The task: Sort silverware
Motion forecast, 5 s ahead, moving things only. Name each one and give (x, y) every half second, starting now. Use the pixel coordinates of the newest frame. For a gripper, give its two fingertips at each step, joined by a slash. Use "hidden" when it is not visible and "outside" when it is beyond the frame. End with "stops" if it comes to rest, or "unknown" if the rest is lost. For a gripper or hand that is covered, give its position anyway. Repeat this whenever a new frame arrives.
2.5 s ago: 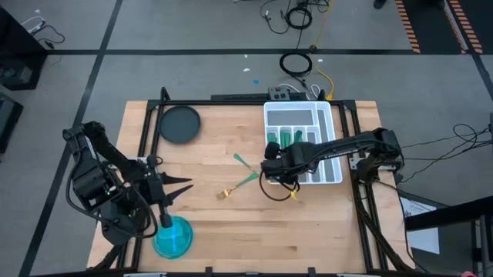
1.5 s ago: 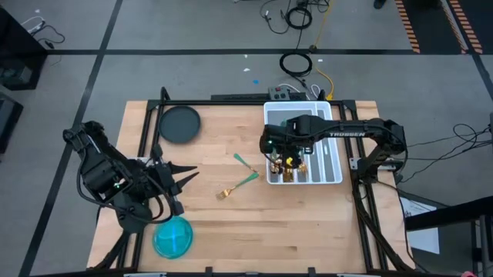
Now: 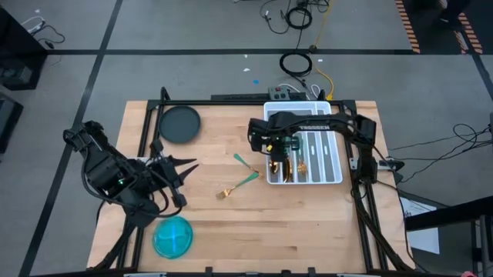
robot's left gripper: (196, 159)/(198, 164) (196, 158)/(198, 163) (196, 158)/(198, 163) (199, 160)/(201, 165) (211, 184)/(212, 189) (195, 184)/(195, 190) stops
robot's right gripper: (273, 151)/(273, 151) (273, 153)/(273, 153) (275, 151)/(270, 150) (278, 143)/(273, 138) (247, 173)/(245, 165) (236, 188)/(234, 181) (232, 187)/(229, 180) (233, 190)/(231, 183) (234, 191)/(232, 186) stops

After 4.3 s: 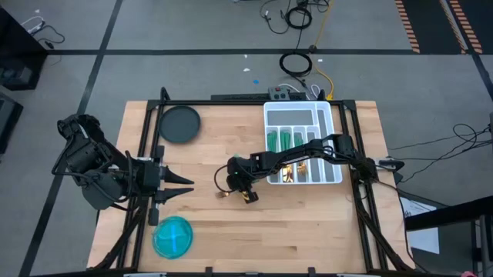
green-handled gold fork: (237, 185) (236, 185) (237, 183) (234, 175) (236, 166) (249, 165) (269, 179) (288, 196) (312, 195) (320, 197) (320, 200)
robot's left gripper: (194, 183)/(194, 189) (194, 183)/(194, 189) (194, 183)/(194, 189) (194, 183)/(194, 189) (194, 183)/(194, 189) (194, 181)/(194, 187) (194, 180)/(194, 186) (195, 177)/(195, 183) (209, 162)/(210, 167) (254, 154)/(252, 159) (288, 153)/(286, 158)
robot's right gripper: (234, 189)/(234, 188) (235, 188)/(235, 188) (233, 185)/(233, 185) (228, 178)/(228, 178) (232, 167)/(232, 167) (244, 162)/(244, 162) (267, 186)/(267, 186) (285, 201)/(285, 201) (318, 198)/(318, 198) (319, 199)/(319, 199) (321, 203)/(321, 203)

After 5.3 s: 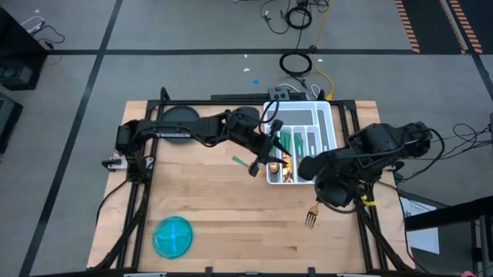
green-handled gold fork: (318, 199) (303, 194) (297, 194) (298, 195) (298, 196) (301, 195) (303, 186) (302, 171) (303, 159) (303, 151) (303, 147)
robot's left gripper: (291, 157)/(288, 164) (297, 159)/(291, 169) (306, 160)/(301, 171) (307, 166)/(303, 175) (311, 165)/(307, 175) (308, 172)/(307, 174) (309, 175)/(309, 176) (310, 169)/(310, 169) (309, 155)/(309, 156) (305, 136)/(305, 136) (299, 120)/(299, 120)
robot's right gripper: (319, 200)/(319, 200) (305, 196)/(305, 196) (298, 196)/(297, 196) (299, 198)/(299, 198) (299, 199)/(299, 199) (302, 198)/(302, 198) (303, 199)/(303, 199) (301, 195)/(294, 190) (307, 184)/(299, 175) (316, 175)/(308, 163) (313, 165)/(307, 152)

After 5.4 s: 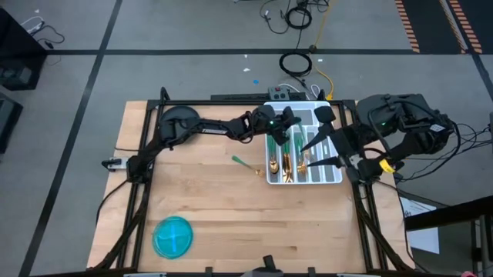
green-handled gold fork: (303, 143) (301, 148) (300, 152) (300, 155) (300, 157) (300, 155) stops
robot's left gripper: (302, 121)/(301, 121) (301, 133)/(301, 133) (299, 135)/(299, 135) (300, 136)/(299, 136) (300, 139)/(298, 140) (303, 136)/(301, 137) (302, 134)/(297, 137) (287, 112)/(285, 121) (244, 142)/(241, 150) (252, 146)/(251, 154) (255, 160)/(253, 168)
robot's right gripper: (307, 165)/(301, 152) (307, 166)/(302, 153) (311, 174)/(305, 162) (315, 180)/(308, 168) (315, 180)/(308, 168) (315, 180)/(308, 168) (315, 180)/(308, 168) (323, 165)/(318, 152) (334, 152)/(332, 140) (342, 159)/(340, 148) (342, 159)/(340, 148)

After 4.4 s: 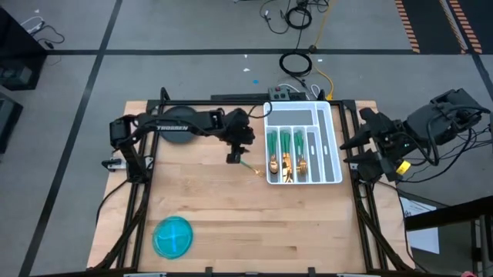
green-handled gold fork: (248, 166) (248, 166) (248, 166) (247, 166) (241, 166) (242, 159) (245, 149) (259, 127) (279, 122) (293, 137) (299, 147)
robot's left gripper: (251, 145)/(249, 152) (255, 159)/(253, 166) (255, 165)/(253, 172) (251, 171)/(251, 172) (242, 171)/(242, 171) (236, 168)/(236, 168) (250, 153)/(250, 153) (263, 126)/(263, 126) (284, 125)/(283, 125) (297, 137)/(297, 137) (301, 147)/(301, 147)
robot's right gripper: (343, 160)/(340, 149) (342, 159)/(340, 148) (342, 159)/(340, 148) (342, 159)/(340, 148) (343, 159)/(340, 148) (344, 159)/(341, 148) (345, 157)/(342, 146) (345, 157)/(342, 146) (345, 157)/(342, 146) (351, 154)/(348, 144) (353, 156)/(349, 145)

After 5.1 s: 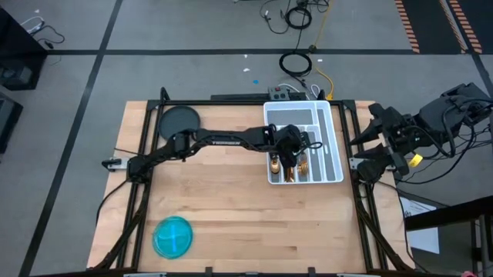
robot's left gripper: (301, 148)/(301, 148) (299, 155)/(299, 155) (303, 159)/(303, 159) (302, 160)/(302, 160) (303, 163)/(302, 163) (303, 163)/(302, 163) (318, 127)/(317, 129) (216, 90)/(216, 91) (167, 121)/(167, 121) (161, 129)/(161, 129) (172, 144)/(172, 144)
robot's right gripper: (353, 156)/(349, 145) (354, 158)/(350, 146) (354, 158)/(350, 147) (354, 158)/(350, 146) (354, 158)/(350, 147) (354, 158)/(350, 147) (366, 150)/(360, 138) (403, 141)/(394, 129) (417, 137)/(407, 127) (396, 158)/(388, 148) (359, 176)/(351, 166)

